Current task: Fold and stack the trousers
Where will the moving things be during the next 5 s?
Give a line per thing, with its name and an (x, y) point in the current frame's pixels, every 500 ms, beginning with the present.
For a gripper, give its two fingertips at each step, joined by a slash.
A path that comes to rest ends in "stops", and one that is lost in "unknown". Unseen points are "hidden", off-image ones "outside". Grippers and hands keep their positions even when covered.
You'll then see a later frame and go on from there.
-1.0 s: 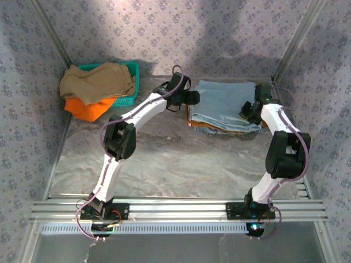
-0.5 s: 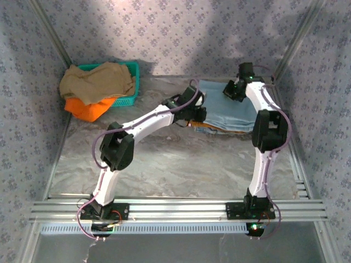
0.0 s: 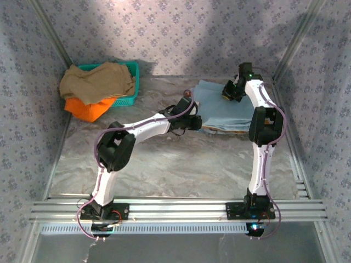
light blue folded trousers: (226, 106) (226, 105) (231, 100) (243, 90) (253, 90) stops
rust brown folded trousers: (226, 111) (226, 111) (231, 105) (244, 95) (254, 94) stops
folded denim jeans: (227, 115) (227, 115) (232, 109) (244, 100) (253, 99) stops
robot's left gripper: (198, 124)/(200, 124) (151, 115)/(169, 114) (110, 146)/(127, 136) (111, 146)/(127, 136) (116, 142)/(132, 131) (103, 125)/(123, 116) (91, 127)/(114, 122) (104, 125)/(126, 129) (96, 132)/(117, 132) (98, 131)/(117, 130) (101, 125)/(119, 124)
robot's right gripper: (224, 96)/(225, 96) (220, 102)/(232, 108) (202, 130)/(214, 134) (226, 113)/(236, 119) (243, 121)/(253, 125) (235, 114)/(248, 119) (230, 99)/(253, 102) (233, 112)/(254, 111) (233, 121)/(253, 121) (233, 126)/(252, 126) (233, 125)/(251, 126)

